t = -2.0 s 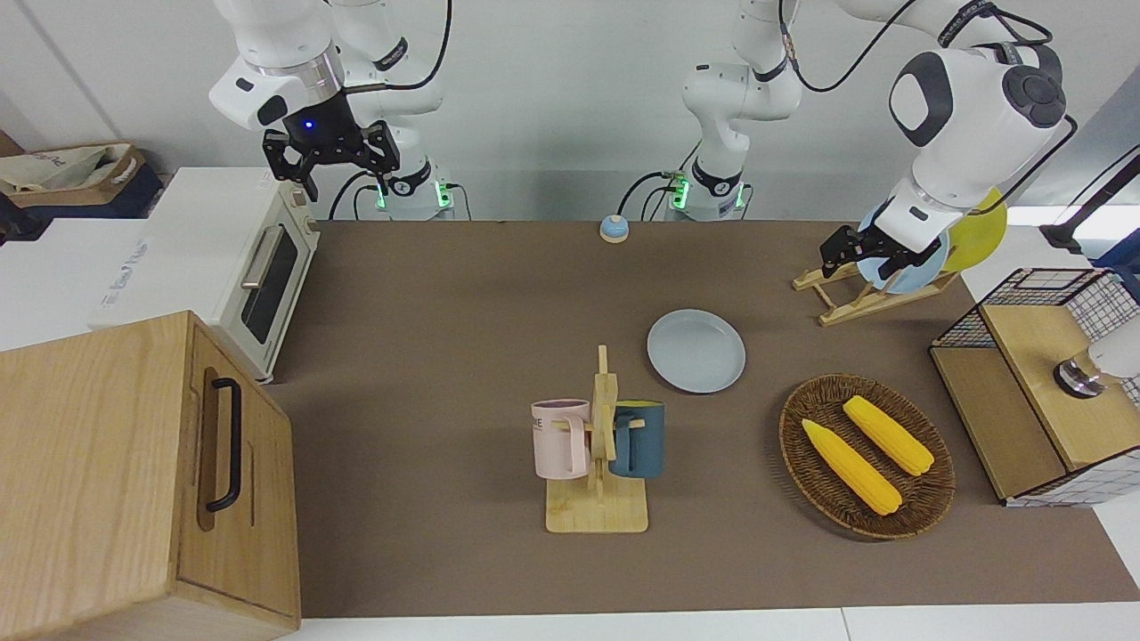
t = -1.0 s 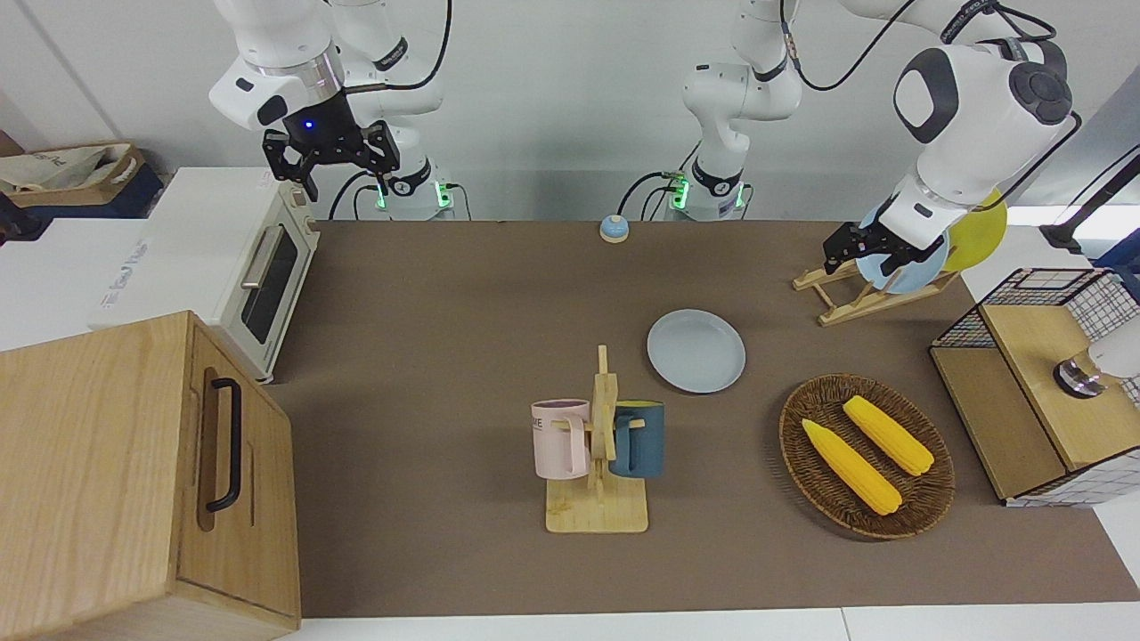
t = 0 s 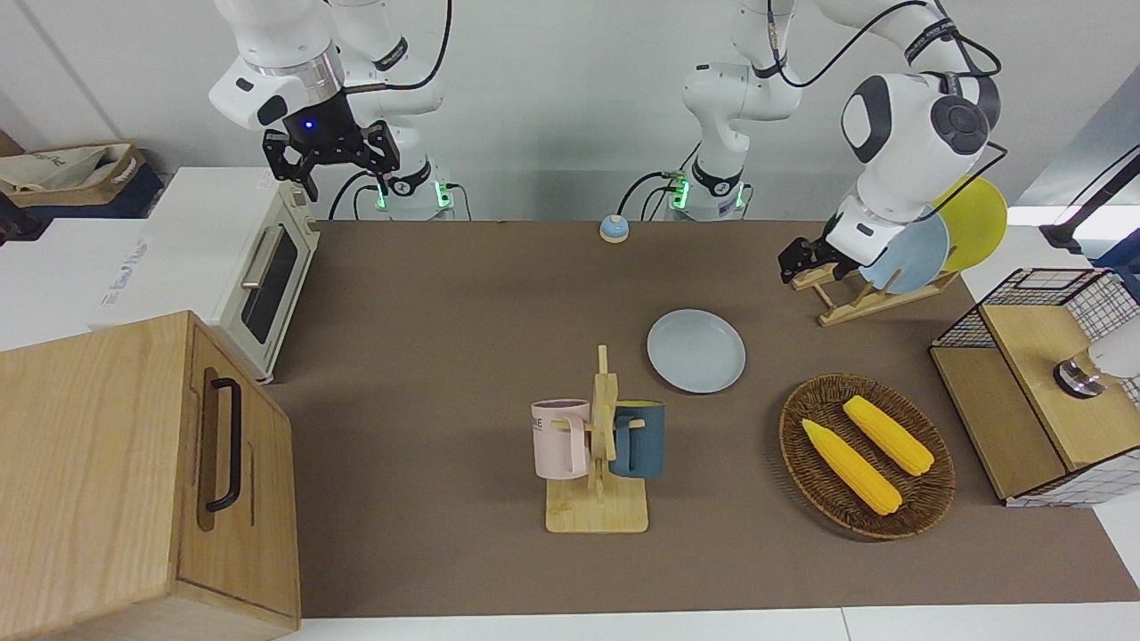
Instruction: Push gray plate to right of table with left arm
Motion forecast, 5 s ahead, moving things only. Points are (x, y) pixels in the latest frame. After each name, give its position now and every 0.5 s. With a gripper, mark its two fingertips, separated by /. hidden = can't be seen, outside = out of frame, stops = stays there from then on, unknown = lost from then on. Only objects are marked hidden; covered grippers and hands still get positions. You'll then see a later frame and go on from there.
gray plate: (695, 351) (695, 351) (695, 351) (695, 351) (695, 351) (695, 351) (692, 351) (689, 351) (682, 351) (675, 349) (639, 344)
robot's left gripper: (787, 278)/(834, 275) (766, 288)/(809, 281) (732, 308)/(771, 296) (723, 320)/(760, 307) (711, 336)/(747, 322) (712, 337)/(743, 325) (722, 336)/(727, 333) (723, 336)/(725, 335) (713, 334)/(715, 334) (686, 329)/(688, 328) (660, 323)/(662, 322)

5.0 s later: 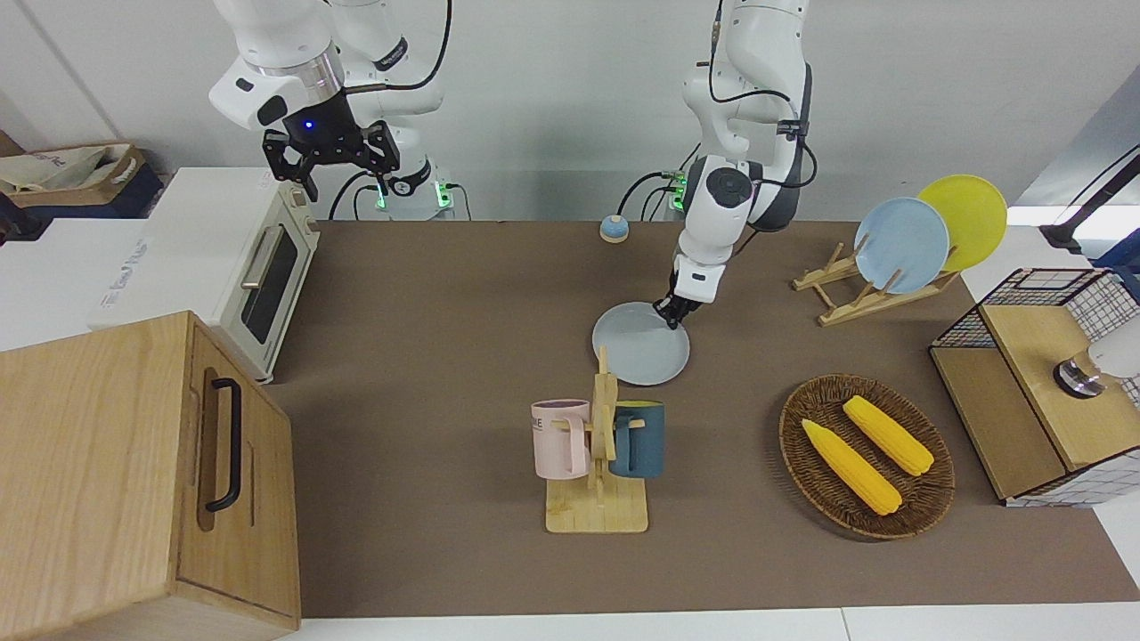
gray plate: (639, 344) (613, 339) (575, 337) (542, 335) (520, 333) (492, 330) (474, 329) stops
robot's left gripper: (660, 323)/(662, 322) (623, 319)/(625, 318) (590, 317)/(591, 316) (563, 313)/(565, 312) (543, 312)/(545, 311) (525, 307)/(527, 306) (507, 308)/(509, 307) (502, 309)/(509, 305) (492, 314)/(523, 294) (498, 317)/(533, 296) (525, 319)/(562, 296)

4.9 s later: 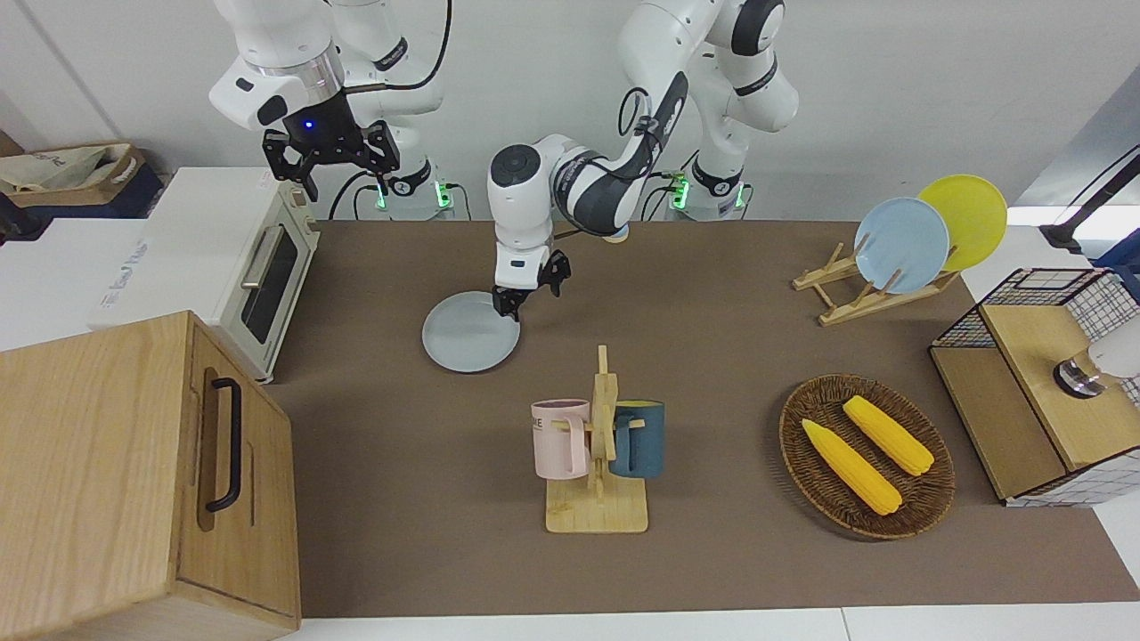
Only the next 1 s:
robot's left gripper: (518, 319)/(555, 296) (577, 311)/(619, 288) (647, 272)/(695, 253)

